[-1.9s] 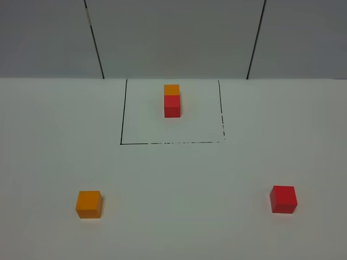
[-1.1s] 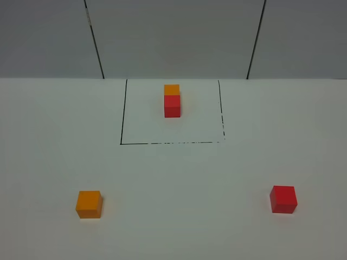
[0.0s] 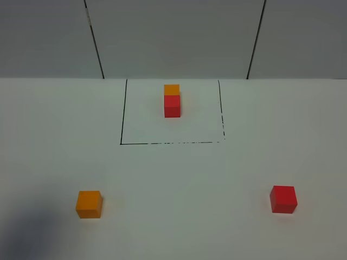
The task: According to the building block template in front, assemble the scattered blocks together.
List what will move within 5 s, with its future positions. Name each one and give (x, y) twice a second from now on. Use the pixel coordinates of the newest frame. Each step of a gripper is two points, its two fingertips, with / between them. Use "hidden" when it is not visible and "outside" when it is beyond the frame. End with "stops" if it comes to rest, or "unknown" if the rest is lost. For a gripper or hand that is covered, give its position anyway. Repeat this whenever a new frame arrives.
orange block: (89, 204) (89, 204) (89, 204) (89, 204) (89, 204) (89, 204) (89, 204) (93, 204) (85, 199) hidden (137, 146)
left gripper: outside (6, 196)/(54, 192) (41, 201)/(85, 198) (50, 204)/(92, 203) (61, 208)/(100, 206) (68, 216)/(105, 214) (75, 218)/(112, 217) (82, 219)/(108, 219) (73, 210)/(96, 213) (106, 172)/(119, 157) (133, 165)/(141, 144)

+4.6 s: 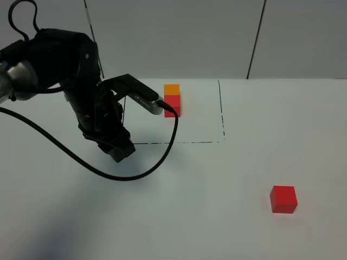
orange block: (121, 143) (143, 147) (164, 151) (175, 157) (181, 163) (180, 172) stops
left gripper: (118, 161)/(127, 141) (139, 166)/(146, 146) (160, 172)/(165, 150) (170, 177)/(175, 155) (176, 182)/(180, 161) (175, 189)/(179, 167) (174, 189)/(178, 167) (173, 191)/(178, 164) (177, 174)/(183, 145) (141, 131)/(143, 108) (82, 102)/(81, 84)

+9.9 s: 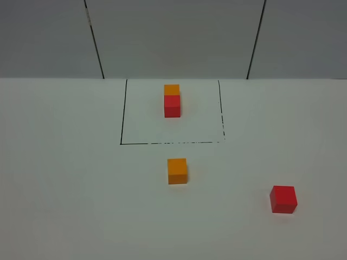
right gripper: outside outside outside outside (301, 198)/(340, 196) (270, 201)/(324, 198) (257, 204)/(309, 203) (255, 211)/(306, 209) (256, 211)/(303, 209) (269, 211)/(295, 209) (271, 213)/(295, 209)

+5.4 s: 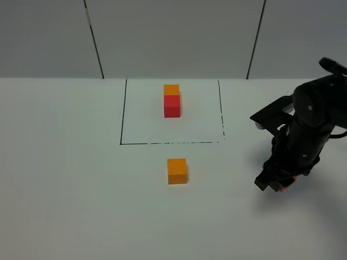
red block: (284, 177) (256, 164) (225, 161) (212, 164) (204, 166) (200, 170) (198, 170) (196, 171) stops
right gripper: (275, 191)/(289, 173) (260, 186)/(256, 163) (232, 182)/(226, 160) (219, 183)/(213, 161) (212, 184)/(206, 162) (207, 189)/(202, 166) (205, 189)/(200, 166) (203, 189)/(198, 167) (202, 190)/(197, 167) (196, 191)/(196, 159) (201, 154)/(209, 129)

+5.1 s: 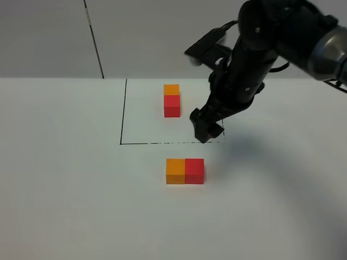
right gripper: (203, 142)/(214, 119) (250, 135)/(262, 121) (254, 162)/(249, 147) (253, 160)/(247, 143) (218, 166)/(218, 143) (196, 183)/(195, 150) (187, 193)/(187, 158) (188, 198)/(187, 162) (189, 198)/(188, 162) (186, 196)/(187, 165) (183, 195)/(186, 167)

